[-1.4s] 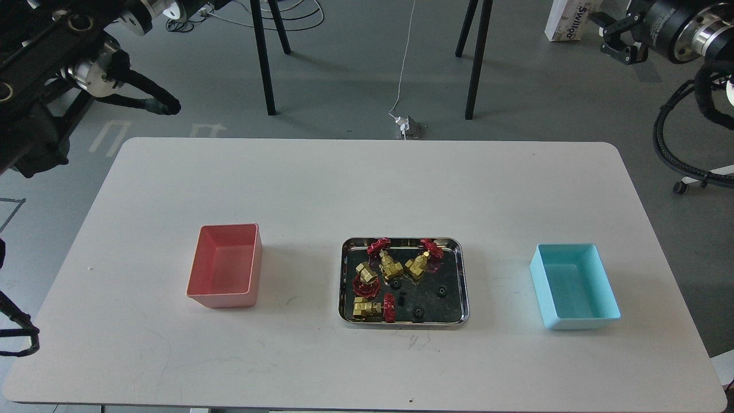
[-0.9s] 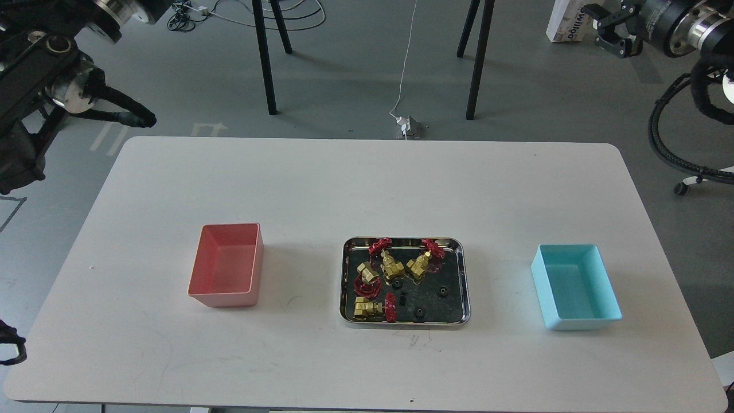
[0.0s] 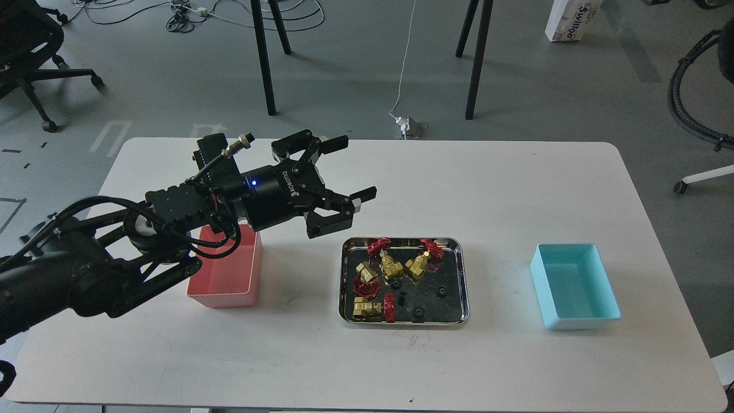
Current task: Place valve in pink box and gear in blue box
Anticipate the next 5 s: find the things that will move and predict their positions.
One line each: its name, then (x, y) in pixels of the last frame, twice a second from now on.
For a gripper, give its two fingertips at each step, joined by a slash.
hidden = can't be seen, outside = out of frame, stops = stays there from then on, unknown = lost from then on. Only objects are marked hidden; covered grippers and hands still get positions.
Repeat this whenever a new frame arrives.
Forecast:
brass valve with red handwheel: (367, 279) (367, 279) (367, 279) (367, 279) (364, 275) (364, 263) (283, 219) (226, 227) (226, 257) (221, 270) (216, 273)
robot's left gripper: (364, 182)/(337, 138) (360, 239)/(331, 203) (399, 277)/(369, 246) (385, 276)/(359, 250) (378, 260)/(369, 252) (377, 255)/(370, 249) (290, 177)/(282, 172) (230, 212)/(221, 207) (239, 225)/(203, 209) (174, 7)/(157, 39) outside
robot's right gripper: outside outside outside outside outside outside outside outside outside (472, 44)/(497, 78) (474, 287)/(505, 265)

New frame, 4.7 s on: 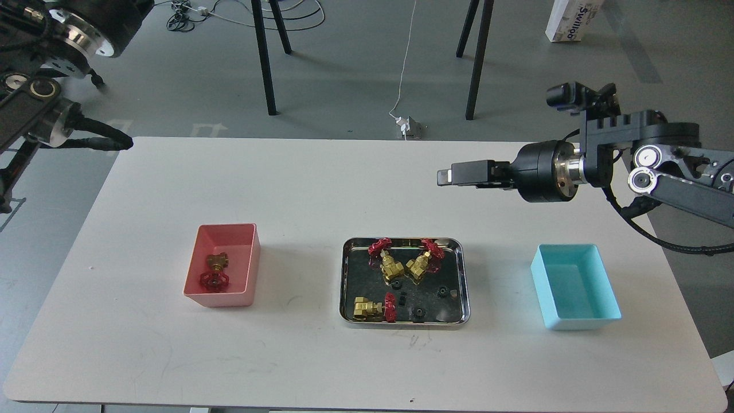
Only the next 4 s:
small black gear: (442, 291) hidden hidden hidden hidden (438, 294) (468, 263) (577, 275) (550, 281)
robot's right gripper: (438, 192)/(474, 192) (458, 290)/(485, 266) (419, 295)/(437, 271) (422, 301)/(439, 277) (426, 301)/(439, 284) (433, 294)/(434, 293) (460, 251)/(461, 250) (581, 273)/(586, 271) (544, 251)/(579, 243)

